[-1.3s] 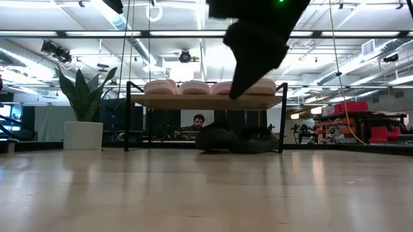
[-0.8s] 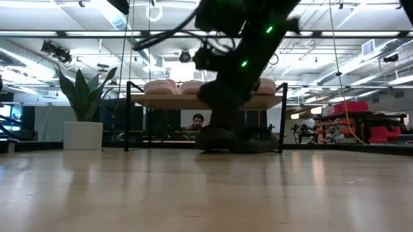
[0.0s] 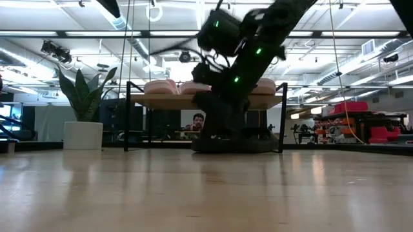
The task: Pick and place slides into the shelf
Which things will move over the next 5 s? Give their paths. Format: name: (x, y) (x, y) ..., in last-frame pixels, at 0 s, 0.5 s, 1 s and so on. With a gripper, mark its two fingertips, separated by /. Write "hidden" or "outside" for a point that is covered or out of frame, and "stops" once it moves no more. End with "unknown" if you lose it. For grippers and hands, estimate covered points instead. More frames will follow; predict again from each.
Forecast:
robot's left gripper: (118, 18)/(117, 14) outside outside (84, 32)/(78, 20) (89, 48)/(83, 36) (89, 73)/(84, 64) (93, 72)/(87, 63) stops
robot's right gripper: (202, 135)/(205, 134) outside outside outside (342, 22)/(338, 27) (341, 32)/(337, 36) stops

